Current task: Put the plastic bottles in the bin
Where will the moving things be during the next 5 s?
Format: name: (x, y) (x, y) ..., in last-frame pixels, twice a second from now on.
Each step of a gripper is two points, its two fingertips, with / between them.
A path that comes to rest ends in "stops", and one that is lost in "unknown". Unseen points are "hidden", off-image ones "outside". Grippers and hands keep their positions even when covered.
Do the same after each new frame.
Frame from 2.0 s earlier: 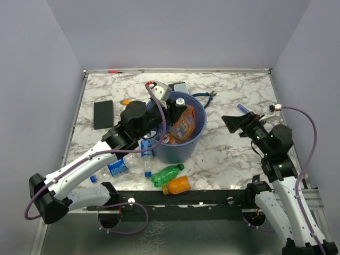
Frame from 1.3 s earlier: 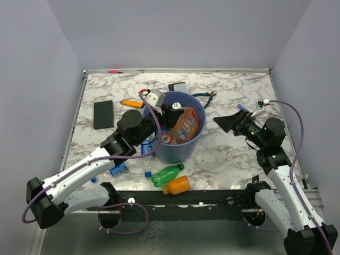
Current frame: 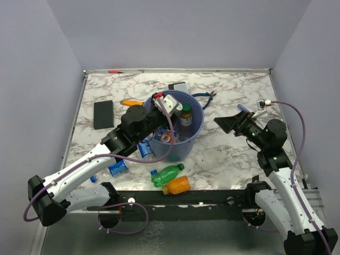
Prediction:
blue plastic bin: (173, 125) (173, 125) (173, 125) (177, 125) (184, 123) (193, 111) (194, 104) stops
crushed orange-label bottle: (168, 123) (171, 126) (174, 126) (177, 125) (180, 124) (188, 111) (189, 102) stops
robot's left gripper: (171, 101)/(182, 111) (162, 96)/(181, 112) (137, 111)/(158, 110) (146, 118)/(162, 115) (157, 111)/(160, 110) (165, 96)/(166, 96) (167, 88)/(167, 88) (154, 85)/(172, 78) (135, 98)/(147, 86) (149, 97)/(159, 84) (156, 105)/(166, 93)
robot's right gripper: (216, 118)/(224, 119) (216, 119)/(225, 120) (215, 123)/(223, 125) (212, 129)/(218, 133) (212, 128)/(218, 132) (218, 121)/(227, 127) (225, 120)/(236, 127) (227, 121)/(238, 128) (232, 123)/(244, 130) (234, 122)/(246, 128) (235, 122)/(249, 128)

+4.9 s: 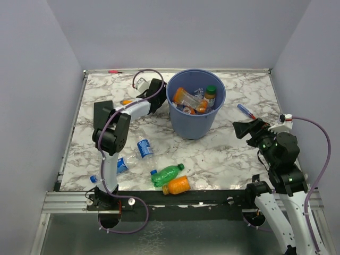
wide clear plastic jar: (160, 106) (160, 106) (165, 88) (171, 71) (180, 77) (188, 81) (211, 78) (203, 88) (199, 90) stops
robot's left gripper: (155, 105)/(166, 93) (158, 105)/(164, 97) (121, 52)/(129, 42) (169, 58)/(173, 59) (185, 67)/(187, 73) (183, 73)/(187, 81) (118, 88)/(132, 81) (100, 130)/(117, 119) (106, 138)/(123, 127) (128, 141)/(146, 135) (137, 142)/(147, 138)
robot's right gripper: (235, 122)/(249, 128) (236, 121)/(251, 128) (236, 108)/(251, 110) (208, 92)/(214, 85) (177, 98)/(182, 87) (178, 96)/(183, 88) (203, 82)/(217, 81) (199, 91)/(217, 91) (205, 80)/(224, 79) (220, 114)/(237, 111) (220, 118)/(236, 114)

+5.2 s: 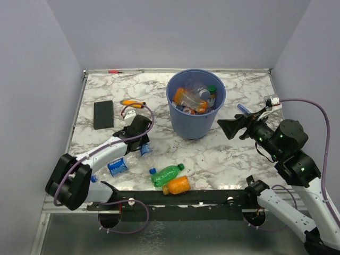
clear Pepsi bottle: (146, 151) (138, 100) (160, 92) (160, 92) (187, 79) (213, 71) (217, 80) (216, 84) (214, 88) stops
robot's left gripper: (139, 139)/(145, 137) (129, 85)/(134, 82) (153, 73)/(156, 74) (154, 75)/(157, 76) (141, 85)/(151, 88) (132, 109)/(146, 108) (130, 117)/(144, 115) (128, 119)/(142, 116) (126, 129)/(140, 123) (127, 137)/(140, 130) (128, 140)/(143, 133)
robot's right gripper: (218, 120)/(234, 115) (195, 117)/(204, 107) (172, 110)/(178, 97) (157, 103)/(161, 97) (193, 84)/(202, 78) (209, 75)/(221, 72) (207, 81)/(225, 77) (211, 74)/(232, 71) (213, 67)/(227, 66) (212, 76)/(216, 75) (214, 75)/(231, 74)

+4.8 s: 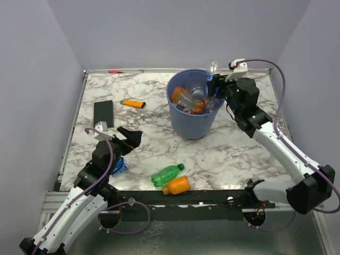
green plastic bottle: (167, 175) (167, 175) (167, 175) (169, 165) (172, 144) (183, 121) (186, 116) (187, 106) (189, 75) (186, 80) (188, 88)
robot's left gripper: (127, 139)/(140, 131) (145, 145)/(162, 145) (162, 165)/(177, 175) (161, 169)/(172, 177) (167, 142)/(178, 148) (181, 117)/(191, 123) (185, 114)/(196, 120) (173, 110)/(191, 119) (131, 121)/(149, 122) (136, 128)/(154, 128) (156, 139)/(174, 144)
robot's right gripper: (208, 81)/(222, 79) (229, 87)/(246, 85) (220, 112)/(234, 108) (219, 114)/(233, 110) (221, 109)/(233, 102) (198, 105)/(204, 97) (184, 103)/(189, 95) (187, 89)/(191, 86) (190, 59)/(196, 58) (181, 66)/(194, 61) (199, 68)/(220, 61)

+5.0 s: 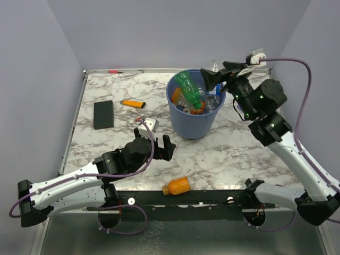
small orange bottle: (177, 186) (177, 186) (177, 186) (183, 179) (197, 155) (193, 115) (187, 100) (188, 97) (197, 70) (203, 72) (205, 85)
robot's left gripper: (156, 140)/(175, 145) (165, 159)/(182, 169) (173, 174)/(184, 192) (176, 181)/(182, 193) (194, 157)/(201, 167) (192, 109)/(200, 116) (186, 97)/(193, 100) (189, 96)/(197, 99) (141, 102)/(156, 99) (95, 127)/(109, 118) (97, 132)/(114, 122)
robot's right gripper: (201, 69)/(222, 62) (219, 102)/(238, 95) (222, 110)/(241, 104) (224, 111)/(243, 105) (225, 113)/(241, 103) (211, 125)/(219, 106) (198, 123)/(202, 106) (194, 111)/(195, 107) (198, 83)/(204, 80) (200, 83)/(208, 82) (205, 95)/(212, 94)

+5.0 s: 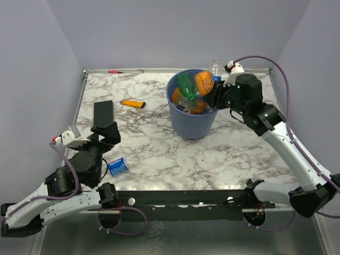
small orange bottle: (206, 86) (205, 91) (206, 101) (207, 105) stops
clear Pepsi bottle: (115, 168) (115, 168) (115, 168) hidden (115, 168) (115, 168) hidden (110, 158) (108, 145) (142, 108) (168, 81)
robot's left gripper: (97, 132)/(115, 122) (103, 131)/(122, 122) (105, 132)/(126, 124) (133, 136)/(153, 140) (119, 149)/(134, 136) (126, 163)/(132, 145) (126, 170)/(131, 152) (130, 157)/(131, 148) (128, 154)/(130, 146) (145, 103)/(153, 102) (176, 110)/(181, 118)
robot's right gripper: (205, 97)/(212, 95) (202, 103)/(213, 100) (211, 96)/(226, 92) (217, 103)/(231, 98) (216, 113)/(228, 108) (215, 114)/(226, 108) (212, 114)/(223, 109) (211, 114)/(223, 108) (213, 111)/(225, 105) (203, 103)/(212, 94) (181, 85)/(187, 76)

